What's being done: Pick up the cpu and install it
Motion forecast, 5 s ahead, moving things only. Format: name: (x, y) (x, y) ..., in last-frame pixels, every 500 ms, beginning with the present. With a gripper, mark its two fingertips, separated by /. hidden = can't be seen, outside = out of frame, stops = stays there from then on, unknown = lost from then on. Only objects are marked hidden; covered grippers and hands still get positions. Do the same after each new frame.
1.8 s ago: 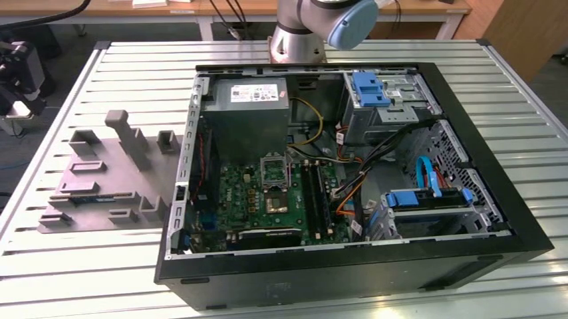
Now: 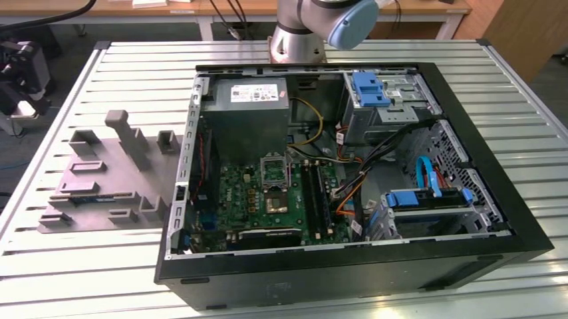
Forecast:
square silver CPU chip: (25, 110) (27, 110) (29, 109) (31, 109) (32, 109) (35, 109) (37, 109) (38, 109) (40, 109) stops
gripper: (46, 114)/(19, 115) (48, 114)/(21, 114) (50, 113)/(23, 114) (52, 113)/(25, 114) (54, 113)/(27, 114) (56, 113)/(28, 114) (58, 113)/(30, 114) (59, 113)/(32, 114) (61, 113)/(33, 114) stops

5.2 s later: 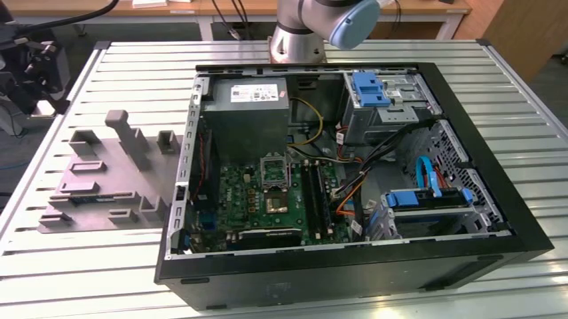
square silver CPU chip: (44, 108) (46, 108) (47, 108) (49, 108) (50, 108) (51, 108) (53, 108) stops

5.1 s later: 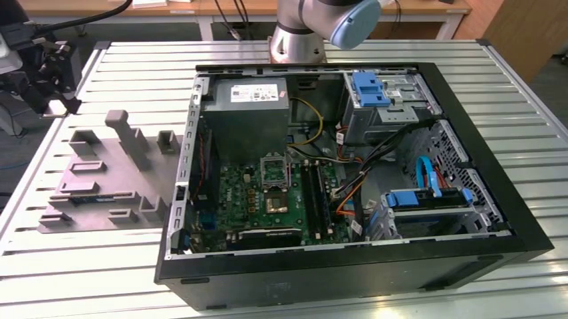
square silver CPU chip: (57, 108) (58, 108) (60, 108) (62, 108) (63, 108) (65, 108) (66, 108) (68, 108) stops
gripper: (76, 112)/(49, 113) (78, 112)/(51, 113) (80, 112)/(53, 113) (82, 112)/(55, 113) (84, 112)/(57, 113) (84, 112)/(57, 113) (86, 112)/(59, 113) (87, 112)/(60, 113) (88, 112)/(61, 113) (90, 112)/(63, 113) (93, 112)/(66, 113)

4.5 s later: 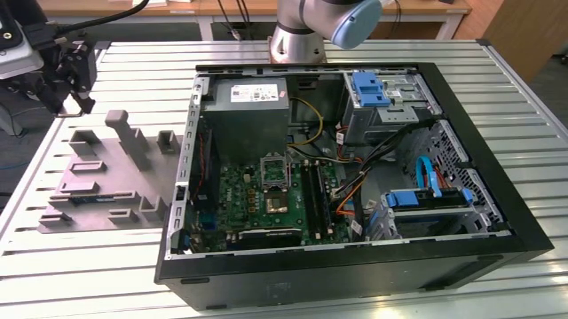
square silver CPU chip: (70, 107) (71, 106) (71, 106) (71, 105) (72, 104) (71, 102) (69, 100) (67, 97) stops
gripper: (90, 112)/(63, 113) (93, 112)/(66, 113) (94, 112)/(67, 112) (94, 111)/(67, 112) (93, 109)/(65, 110) (91, 106)/(63, 107) (89, 104)/(61, 104) (87, 100)/(58, 101) stops

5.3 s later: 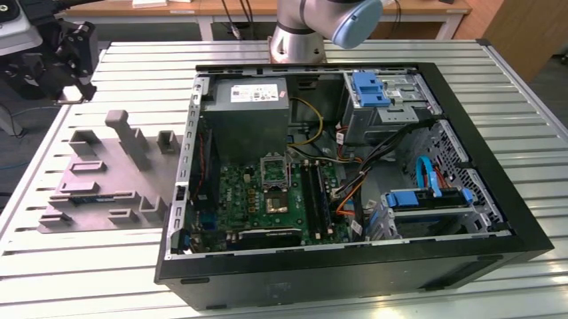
square silver CPU chip: (71, 95) (74, 94) (77, 94) (79, 94) (81, 94) (84, 94) (86, 94) (89, 94) (92, 94) (94, 94) (97, 94)
gripper: (91, 99)/(63, 99) (94, 98)/(66, 99) (97, 98)/(69, 99) (100, 98)/(71, 99) (102, 98)/(74, 99) (104, 98)/(76, 99) (106, 98)/(78, 99) (109, 98)/(81, 99) (112, 98)/(83, 99) (115, 98)/(87, 98) (118, 98)/(90, 98)

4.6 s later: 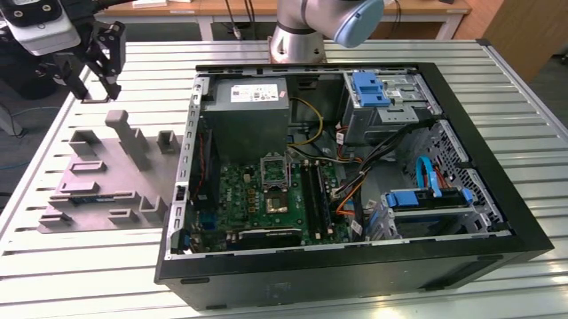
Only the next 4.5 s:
square silver CPU chip: (95, 94) (98, 94) (101, 94) (104, 94) (107, 94) (110, 94) (112, 94) (114, 94) stops
gripper: (116, 98)/(87, 98) (118, 98)/(90, 98) (122, 97)/(93, 98) (124, 97)/(96, 98) (127, 97)/(99, 98) (130, 97)/(102, 98) (131, 97)/(103, 98) (132, 97)/(104, 98) stops

